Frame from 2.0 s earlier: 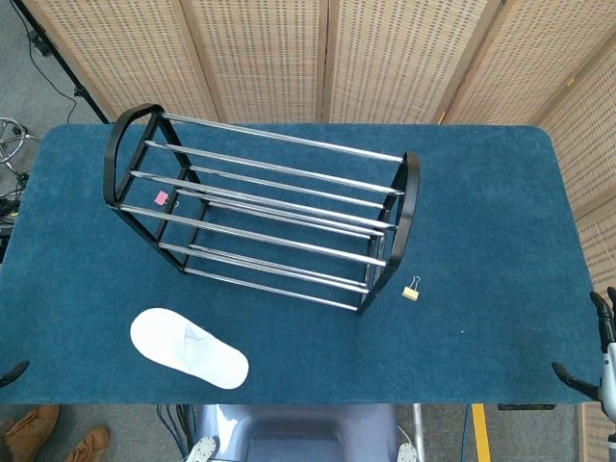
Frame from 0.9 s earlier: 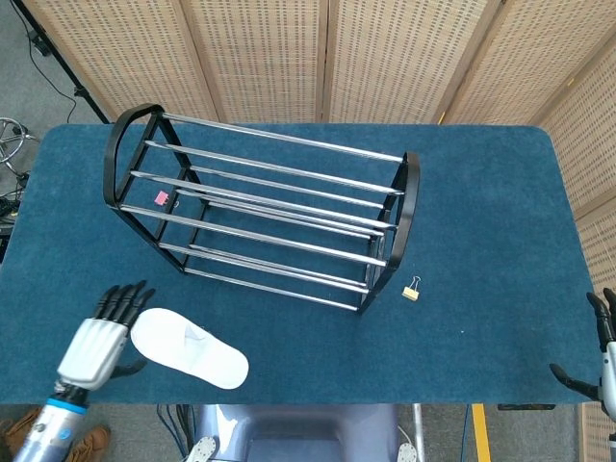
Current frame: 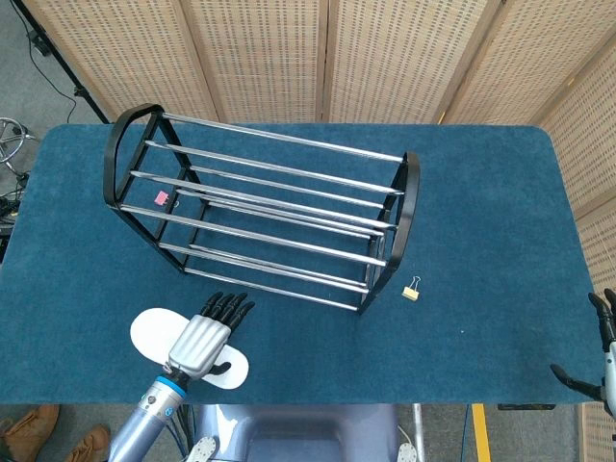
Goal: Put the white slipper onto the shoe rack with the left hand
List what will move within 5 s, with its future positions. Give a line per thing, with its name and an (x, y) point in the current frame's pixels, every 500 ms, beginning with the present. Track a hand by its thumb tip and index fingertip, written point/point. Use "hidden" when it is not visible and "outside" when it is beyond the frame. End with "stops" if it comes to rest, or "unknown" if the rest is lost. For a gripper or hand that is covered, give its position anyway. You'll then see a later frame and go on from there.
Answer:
white slipper: (189, 348) (189, 348) (189, 348) (187, 349) (177, 347) (167, 345) stops
left robot hand: (230, 365)/(253, 304) (212, 396)/(254, 346) (212, 405)/(257, 360) (201, 419)/(248, 374) (183, 430)/(232, 390) (152, 439)/(204, 395) (128, 424)/(170, 374) (138, 382)/(155, 324) (159, 352)/(157, 292) (162, 341)/(155, 283) (160, 333)/(155, 288)

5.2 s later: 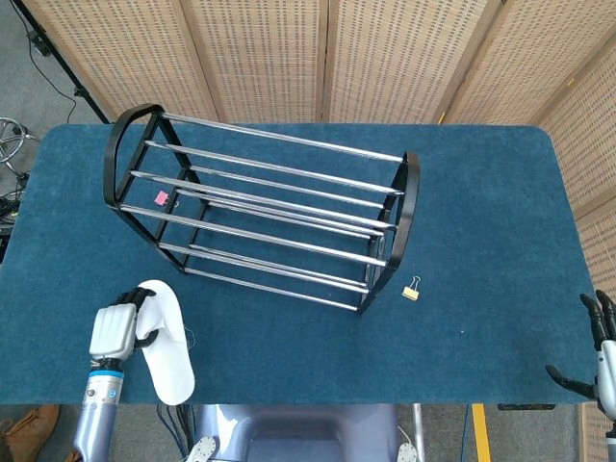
white slipper: (163, 342) (154, 342) (155, 343) (171, 330) (195, 309) (210, 296) (216, 283) (221, 269) (227, 256) (232, 252) (233, 253)
left robot hand: (157, 331)/(155, 294) (149, 325)/(156, 309) (152, 328)/(166, 312) (167, 320)/(184, 302) (192, 302)/(208, 285) (210, 286)/(224, 272) (216, 273)/(228, 259) (221, 259)/(231, 244) (227, 244)/(237, 228) (233, 242)/(244, 221) (237, 250)/(248, 212)

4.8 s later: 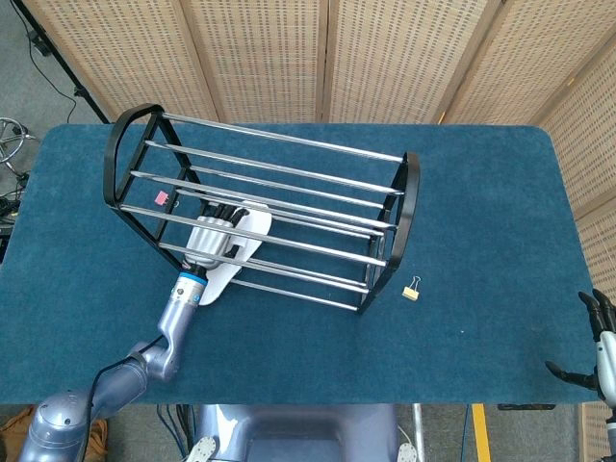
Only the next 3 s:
left robot hand: (237, 246)/(248, 213) (237, 255)/(246, 211) (234, 271)/(243, 222) (231, 282)/(246, 237) (229, 298)/(251, 253) (220, 335)/(253, 295) (188, 379)/(221, 338)
right robot hand: (547, 363)/(579, 293) (544, 364)/(577, 294) (545, 365)/(577, 294) (545, 364)/(578, 294) (545, 365)/(577, 295) (540, 367)/(570, 295) (533, 370)/(561, 297)

